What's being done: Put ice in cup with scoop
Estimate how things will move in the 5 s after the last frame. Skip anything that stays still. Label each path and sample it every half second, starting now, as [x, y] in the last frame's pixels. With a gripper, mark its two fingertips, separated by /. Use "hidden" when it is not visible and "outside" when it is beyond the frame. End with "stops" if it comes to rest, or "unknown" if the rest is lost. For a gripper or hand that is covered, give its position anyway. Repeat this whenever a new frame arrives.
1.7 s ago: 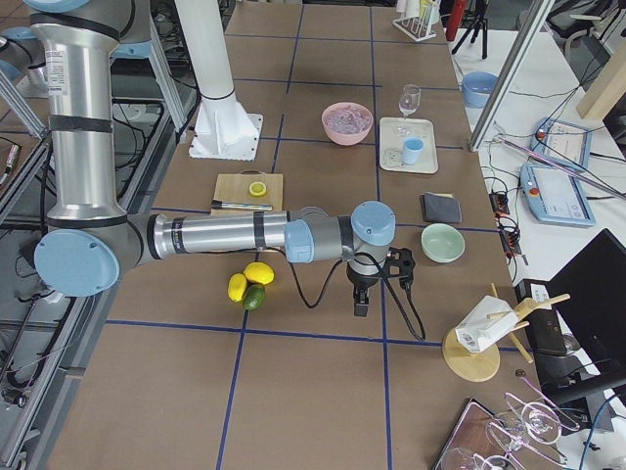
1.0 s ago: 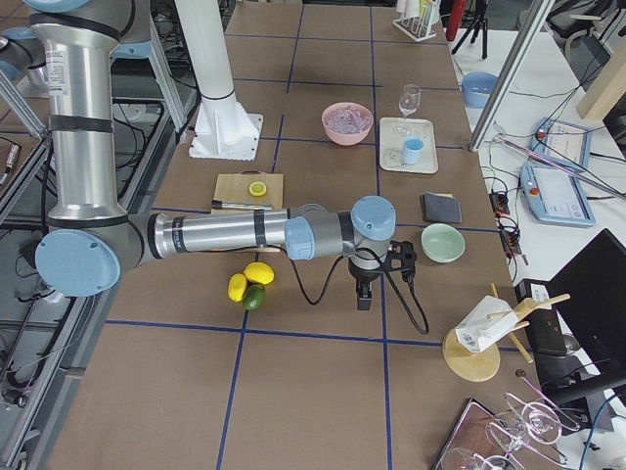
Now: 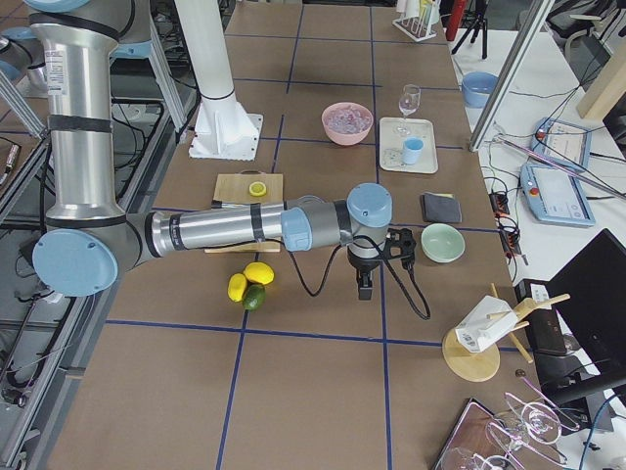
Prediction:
robot's left gripper: outside outside outside [364, 23]/[350, 27] [356, 59]/[338, 59] [351, 92]/[331, 91] [353, 101]/[333, 101] [356, 103]/[336, 105] stops
robot's right gripper: [362, 262]/[363, 294] [360, 256]/[362, 287] [355, 253]/[358, 284] [352, 246]/[359, 275] [349, 241]/[356, 270] [346, 224]/[353, 252] [341, 212]/[348, 240] [332, 203]/[336, 230] [322, 197]/[323, 221] [312, 207]/[311, 227] [305, 216]/[302, 235]

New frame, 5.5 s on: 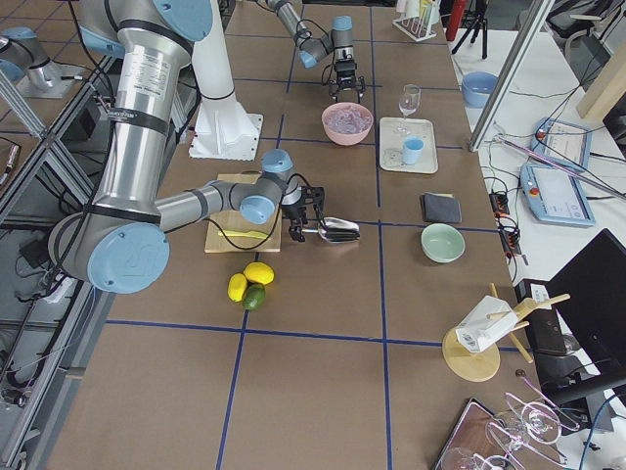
metal scoop: [334, 230] [334, 223] [335, 214] [340, 186] [345, 158] [348, 134] [345, 125] [343, 119] stops
robot's right gripper: [305, 224]/[302, 241] [300, 230]/[301, 235] [304, 216]/[305, 221] [312, 196]/[314, 200] [319, 160]/[322, 165] [326, 136]/[330, 139] [325, 125]/[330, 127] [326, 119]/[331, 121] [330, 113]/[335, 114] stops

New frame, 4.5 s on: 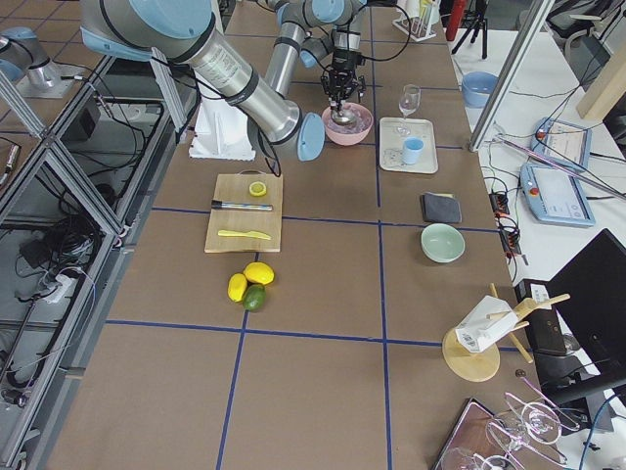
metal scoop: [342, 116] [341, 117] [340, 118] [340, 119] [341, 121] [342, 124] [344, 124] [345, 123] [347, 122] [348, 115] [358, 114]
robot's right gripper: [332, 111]/[338, 112] [330, 113]/[335, 114] [327, 115]/[333, 116] [328, 120]/[333, 121] [327, 129]/[332, 130] [325, 136]/[330, 138] [325, 140]/[330, 141] [325, 138]/[330, 140] [325, 137]/[330, 139] [325, 135]/[330, 137] [333, 128]/[338, 131]

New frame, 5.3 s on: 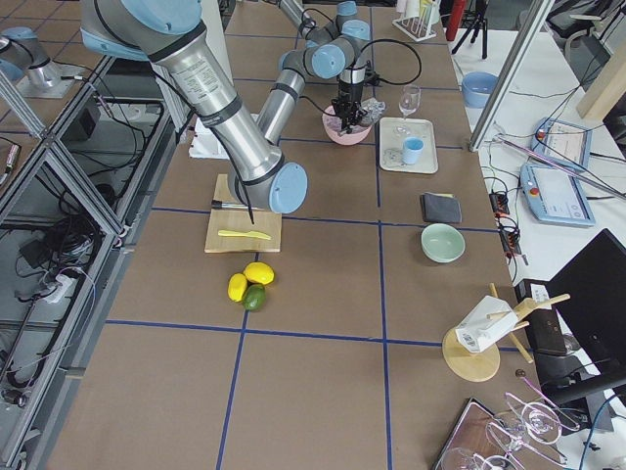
metal scoop: [367, 114] [384, 126] [397, 135] [398, 137] [398, 139] [397, 139] [396, 138] [395, 137] [384, 161] [373, 186] [357, 212]
robot's left gripper: [366, 88]/[346, 92] [368, 79]/[349, 82] [367, 78]/[348, 81] [367, 78]/[348, 81] [367, 79]/[348, 82] [367, 78]/[348, 81] [367, 78]/[348, 81] [370, 75]/[351, 78] [378, 61]/[359, 66] [384, 46]/[365, 52] [384, 31]/[367, 38]
robot's right gripper: [344, 131]/[349, 133] [362, 140]/[366, 143] [372, 141]/[375, 144] [376, 139]/[380, 141] [378, 139]/[382, 142] [380, 140]/[385, 142] [381, 139]/[387, 140] [379, 138]/[385, 140] [365, 156]/[369, 159] [340, 182]/[341, 186] [322, 217]/[322, 221]

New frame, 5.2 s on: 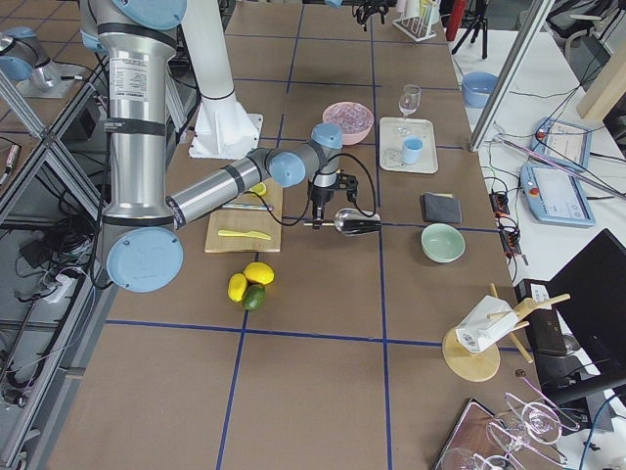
metal scoop: [351, 222] [341, 231] [338, 232] [336, 233] [334, 233] [334, 233] [334, 233] [334, 233] [334, 233] [334, 233] hidden
robot's left gripper: [382, 26]/[365, 32] [372, 20]/[357, 27] [371, 20]/[356, 27] [371, 20]/[356, 27] [371, 20]/[356, 27] [372, 20]/[357, 27] [374, 9]/[360, 17] outside outside outside outside
robot's right gripper: [316, 223]/[316, 228] [306, 234]/[306, 238] [302, 235]/[302, 239] [300, 236]/[300, 241] [298, 235]/[298, 240] [299, 220]/[299, 237] [312, 203]/[310, 224] [320, 214]/[320, 239] [326, 241]/[329, 268] [329, 257]/[334, 287] [333, 265]/[339, 294]

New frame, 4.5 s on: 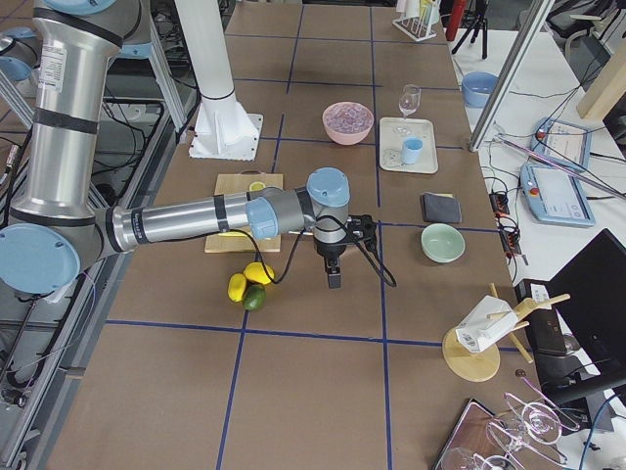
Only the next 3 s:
robot's right gripper: [329, 257]/[333, 286] [333, 265]/[339, 294] [338, 265]/[344, 294] [345, 263]/[350, 292] [345, 270]/[352, 301] stops

